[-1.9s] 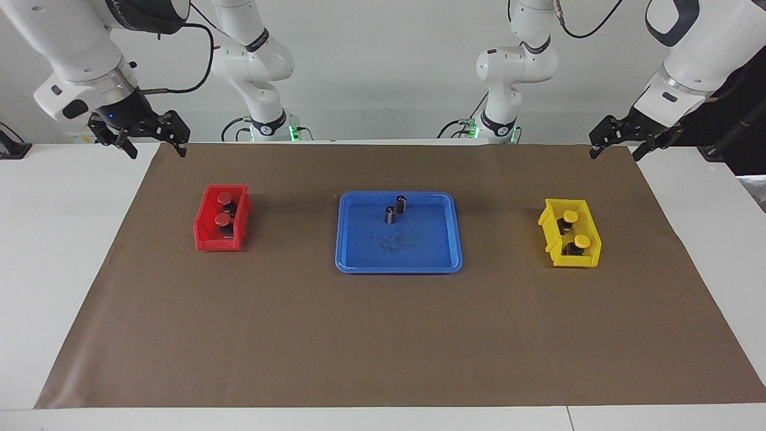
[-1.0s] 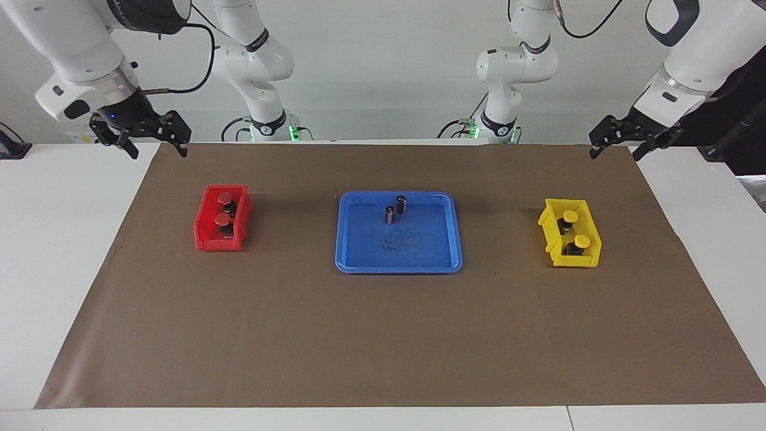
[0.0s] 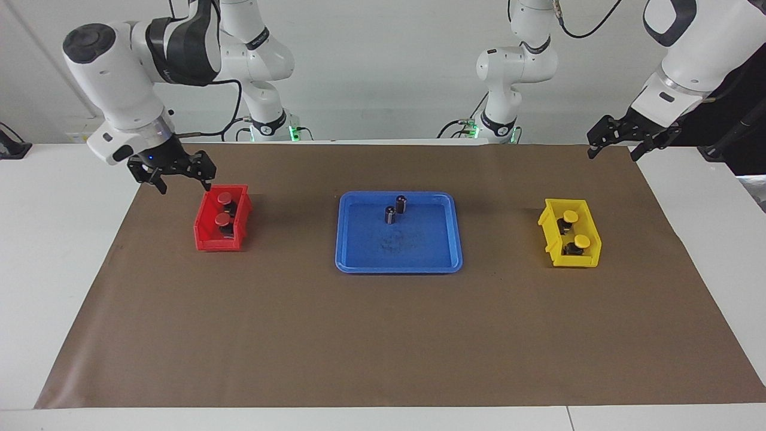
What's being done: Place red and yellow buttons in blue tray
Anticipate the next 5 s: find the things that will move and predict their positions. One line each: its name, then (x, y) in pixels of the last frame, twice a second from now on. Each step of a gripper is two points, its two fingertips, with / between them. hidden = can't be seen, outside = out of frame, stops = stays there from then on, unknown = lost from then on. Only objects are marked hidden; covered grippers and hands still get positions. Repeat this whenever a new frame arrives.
red push button: (224, 224) (224, 224) (224, 224) (224, 224) (224, 224) (224, 224) (224, 224) (224, 224) (227, 217) (288, 221) (374, 236)
yellow push button: (578, 245) (578, 245) (578, 245) (578, 245) (578, 245) (578, 245) (586, 241) (598, 231) (574, 230) (547, 229) (504, 228)
robot's left gripper: (593, 155)/(634, 157) (590, 167)/(630, 168) (579, 197)/(615, 198) (580, 233)/(611, 232) (574, 241)/(599, 240) (571, 243)/(594, 242) (575, 244)/(590, 244) (599, 225)/(615, 225) (576, 226)/(592, 225) (539, 226)/(555, 224) (496, 226)/(511, 223)
robot's right gripper: (167, 193)/(208, 190) (196, 224)/(231, 221) (202, 221)/(228, 218) (204, 220)/(227, 216) (207, 221)/(229, 218) (210, 223)/(230, 219) (212, 223)/(230, 220) (214, 223)/(229, 221) (201, 210)/(217, 206) (299, 211)/(316, 211) (371, 234)/(386, 234)

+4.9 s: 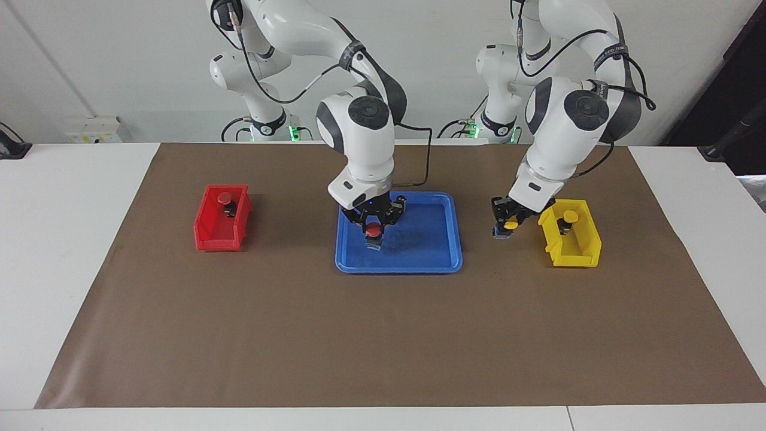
yellow push button: (506, 227) (488, 231) (457, 235) (428, 235) (419, 239) stops
robot's left gripper: (501, 225)/(516, 223) (481, 228)/(496, 226) (452, 232)/(466, 230) (422, 228)/(437, 226) (412, 240)/(426, 237) (409, 241)/(430, 237) (427, 230)/(455, 224) (516, 237)/(547, 234) (562, 234)/(592, 234) (571, 225)/(596, 225) (572, 217)/(596, 217)
robot's right gripper: (366, 231)/(382, 232) (376, 235)/(391, 236) (367, 236)/(395, 238) (277, 219)/(314, 222) (213, 201)/(248, 199) (206, 201)/(236, 198) (206, 204)/(230, 201) (210, 204)/(232, 201) (213, 205)/(232, 202) stops

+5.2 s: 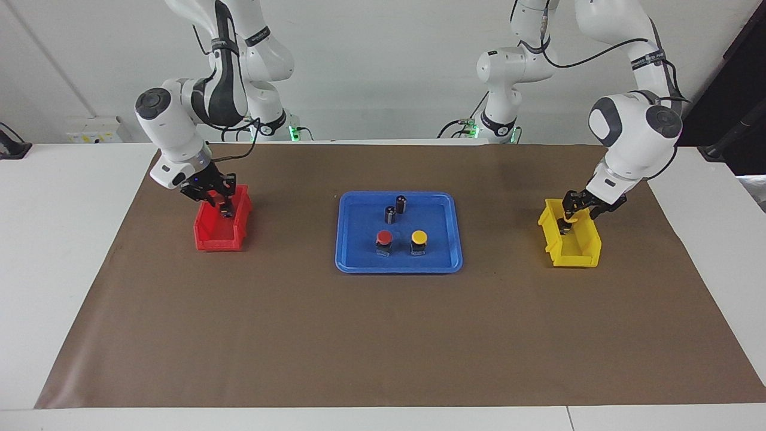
red push button: (223, 205) (248, 203) (332, 221) (355, 234) stops
yellow push button: (567, 221) (567, 221) (567, 221) (565, 215) (492, 221) (453, 230) (441, 238) stops
robot's left gripper: (568, 218)/(592, 218) (563, 218)/(585, 218) (564, 218)/(579, 218) (572, 208)/(586, 207) (489, 215)/(503, 213) (439, 224)/(453, 222) (436, 233)/(450, 231) (436, 238)/(450, 236) (439, 235)/(467, 230) (500, 228)/(533, 223) (558, 200)/(593, 197)
robot's right gripper: (215, 205)/(229, 203) (218, 197)/(235, 195) (340, 221)/(356, 220) (348, 237)/(363, 237) (348, 240)/(363, 239) (315, 239)/(350, 240) (241, 205)/(283, 211) (166, 167)/(209, 171) (110, 143)/(153, 146) (116, 144)/(159, 147) (121, 144)/(164, 146)

